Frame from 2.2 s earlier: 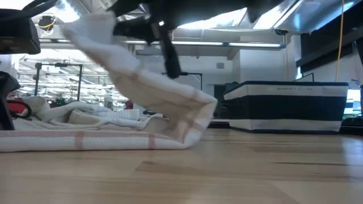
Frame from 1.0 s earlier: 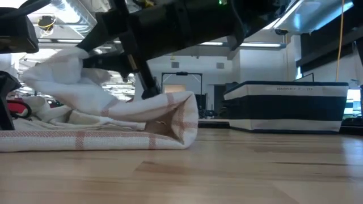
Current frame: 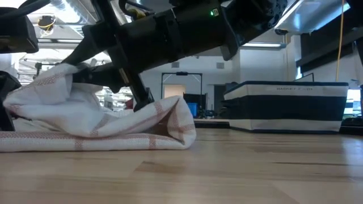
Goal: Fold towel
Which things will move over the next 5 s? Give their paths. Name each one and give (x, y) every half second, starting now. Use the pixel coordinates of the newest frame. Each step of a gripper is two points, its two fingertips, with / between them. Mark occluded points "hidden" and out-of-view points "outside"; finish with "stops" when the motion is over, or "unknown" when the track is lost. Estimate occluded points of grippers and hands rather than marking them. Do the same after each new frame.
white towel with red stripes: (92, 117) (82, 109) (96, 129) (96, 129) (96, 129) (101, 130) (104, 131) (99, 129) (93, 128) (91, 128) (88, 127)
robot's left gripper: (6, 148)/outside outside outside (21, 54)/(12, 38) (19, 109)/(26, 104) (12, 133)/(25, 124) (23, 121)/(32, 112) (37, 121)/(39, 119) (46, 109)/(46, 109) (54, 107)/(54, 106) (54, 106)/(54, 106)
robot's right gripper: (60, 72)/(63, 77) (40, 20)/(53, 54) (53, 45)/(69, 74) outside/(63, 18) (186, 80)/(187, 78) (209, 106)/(211, 107) (207, 113)/(209, 112) (206, 117)/(207, 117) (226, 92)/(209, 100) (148, 118)/(147, 112) (132, 142)/(141, 131)

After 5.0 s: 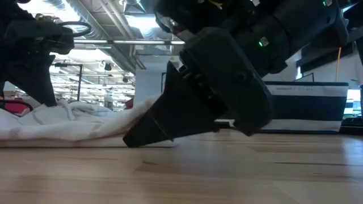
white towel with red stripes: (88, 127) (87, 126) (84, 125) (82, 123) (81, 123) (82, 123) (83, 124) (84, 125) (96, 127) (106, 129) (109, 130)
robot's left gripper: (54, 106)/(54, 106) (55, 106)/(55, 106) (54, 107)/(54, 107) (56, 104)/(56, 104) (62, 103)/(63, 103) (66, 102)/(66, 101) (59, 103)/(60, 103) (57, 103)/(58, 103) (41, 95)/(45, 94) (80, 114)/(81, 111) (61, 143)/(61, 144)
robot's right gripper: (132, 142)/(141, 131) (149, 153)/(156, 139) (155, 161)/(159, 145) (157, 164)/(161, 148) (117, 118)/(135, 122) (118, 118)/(136, 121) (149, 167)/(162, 160) (150, 171)/(162, 163) (164, 149)/(172, 143) (156, 71)/(164, 75) (198, 137)/(199, 128)

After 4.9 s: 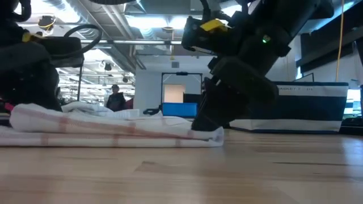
white towel with red stripes: (109, 130) (110, 132) (156, 136) (224, 141) (264, 143) (282, 140) (300, 136) (321, 134) (330, 133) stops
robot's left gripper: (58, 144)/(58, 145) (81, 87)/(77, 77) (96, 100)/(100, 98) (100, 99)/(101, 99) (104, 99)/(106, 99) (105, 98)/(107, 97) (105, 98)/(107, 97) (103, 98)/(105, 97) (104, 98)/(106, 97) (111, 84)/(113, 82) (150, 91)/(154, 93)
robot's right gripper: (200, 142)/(201, 132) (156, 44)/(166, 55) (141, 131)/(152, 129) (252, 82)/(238, 81) (222, 120)/(230, 121) (339, 118)/(317, 109) (274, 105)/(273, 107) (352, 148)/(337, 142) (337, 92)/(321, 93) (212, 6)/(207, 28) (237, 66)/(231, 74)

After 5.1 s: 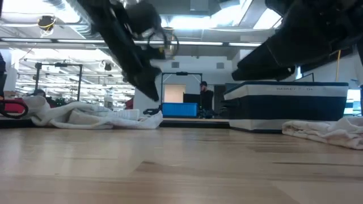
plain white towel: (87, 116) (91, 115) (117, 110) (180, 100) (186, 103) (172, 106) (166, 104) (164, 104) (177, 91) (200, 72) (170, 93)
robot's left gripper: (155, 98)/(158, 100) (151, 123)/(155, 126) (170, 75)/(170, 75) outside outside outside outside outside outside outside outside
robot's right gripper: (239, 70)/(234, 79) (245, 71)/(238, 82) (244, 68)/(237, 80) (242, 64)/(235, 76) (239, 65)/(234, 76) (257, 69)/(249, 77) (259, 104)/(253, 109) (249, 103)/(246, 108) (245, 57)/(245, 57) outside (232, 46)/(232, 46)

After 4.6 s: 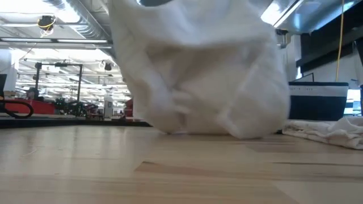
plain white towel: (204, 68) (162, 99) (143, 113) (147, 113) (145, 114) (147, 109) (171, 83) (172, 66) (144, 66) (141, 71) (134, 99)
robot's left gripper: outside (84, 3)/(84, 3) (38, 94)/(38, 94) (37, 95)/(37, 95) (38, 95)/(38, 95) (40, 84)/(40, 83) outside outside outside outside (55, 51)/(55, 51)
robot's right gripper: outside (236, 68)/(236, 68) (262, 123)/(249, 120) (269, 91)/(246, 99) (272, 113)/(251, 114) (260, 117)/(258, 116) outside outside outside outside (261, 45)/(261, 45)

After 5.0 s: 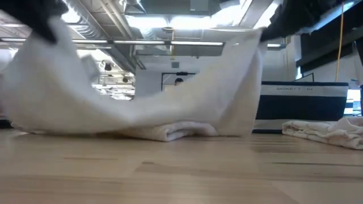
plain white towel: (133, 97) (146, 113) (147, 115) (147, 116) (147, 116) (146, 116) (140, 114) (136, 113) (139, 114) (141, 90) (147, 65)
robot's left gripper: (58, 43)/(58, 43) (22, 118)/(13, 120) (26, 103)/(28, 105) (24, 88)/(32, 80) (9, 120)/(20, 111) (8, 126)/(20, 116) (36, 110)/(44, 97) (36, 100)/(38, 87) (49, 99)/(49, 96) (81, 10)/(81, 10) outside
robot's right gripper: (260, 42)/(260, 42) (259, 69)/(259, 69) (259, 70)/(258, 70) (259, 70)/(259, 70) (257, 69)/(257, 69) (257, 69)/(257, 69) (257, 69)/(256, 69) (253, 63)/(253, 63) (253, 64)/(253, 64) (251, 30)/(251, 30) outside

